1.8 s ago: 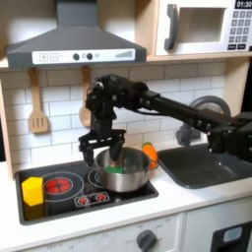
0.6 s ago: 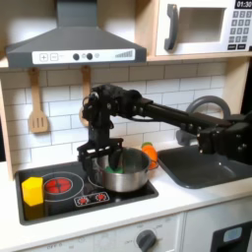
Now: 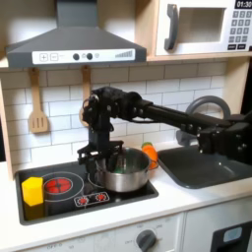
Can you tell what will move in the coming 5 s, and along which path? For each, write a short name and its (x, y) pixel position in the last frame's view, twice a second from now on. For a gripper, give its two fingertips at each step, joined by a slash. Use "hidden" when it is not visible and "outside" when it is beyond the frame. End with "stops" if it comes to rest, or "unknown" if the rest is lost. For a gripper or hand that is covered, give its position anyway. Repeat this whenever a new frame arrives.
stainless steel pot: (123, 169) (121, 170) (116, 171) (103, 171) (96, 173) (92, 174) stops
green block: (115, 171) (114, 171) (109, 171) (96, 173) (87, 174) (83, 175) stops
gripper: (93, 174)/(106, 170) (96, 176)/(97, 175) (89, 176)/(90, 176) (77, 177)/(77, 177) (68, 179)/(68, 179) (62, 180)/(65, 179) (50, 184)/(68, 177) (46, 184)/(66, 175) (47, 179)/(67, 170) (42, 175)/(63, 167) (38, 177)/(58, 168)

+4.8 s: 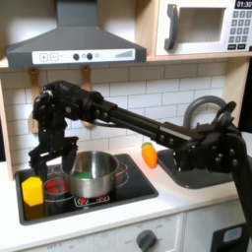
yellow hexagonal block: (33, 191) (33, 191) (33, 191) (33, 191) (33, 191) (33, 191) (33, 191) (33, 191) (33, 191) (31, 191) (27, 191)
gripper: (42, 176)/(62, 167) (35, 178)/(55, 168) (33, 182)/(53, 173) (32, 183)/(52, 174) (30, 184)/(51, 175) (30, 187)/(50, 178) (27, 188)/(48, 179) (27, 193)/(47, 183) (25, 194)/(45, 184) (25, 194)/(44, 185) (31, 191)/(37, 188)

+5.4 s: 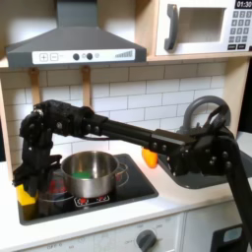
stainless steel pot: (91, 174) (92, 173) (97, 171) (100, 171) (103, 170) (107, 165) (111, 161) stops
green block: (82, 176) (83, 175) (88, 173) (91, 172) (95, 171) (100, 167) (104, 162) stops
gripper: (30, 191)/(38, 187) (30, 192)/(51, 183) (42, 190)/(62, 182) (50, 185)/(70, 177) (59, 176)/(79, 169) (74, 175)/(94, 169) (88, 166)/(108, 162) (90, 161)/(110, 157) (99, 152)/(119, 149) (117, 152)/(137, 150) (135, 150)/(155, 150)

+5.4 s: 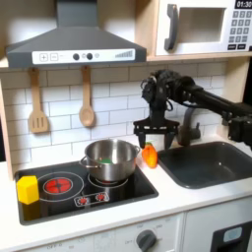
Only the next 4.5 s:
stainless steel pot: (111, 160) (111, 160) (111, 160) (110, 160) (103, 160) (101, 160) (101, 160) (100, 161) (99, 161) (98, 161)
green block: (104, 162) (104, 162) (104, 162) (103, 162) (96, 162) (95, 162) (94, 162) (95, 163) (93, 163) (92, 163)
gripper: (144, 146)/(163, 146) (144, 146)/(163, 146) (142, 148)/(162, 148) (143, 151)/(162, 151) (136, 158)/(155, 156) (136, 160)/(156, 158) (137, 160)/(157, 158) (136, 161)/(155, 159) (135, 161)/(154, 160) (133, 163)/(153, 163)

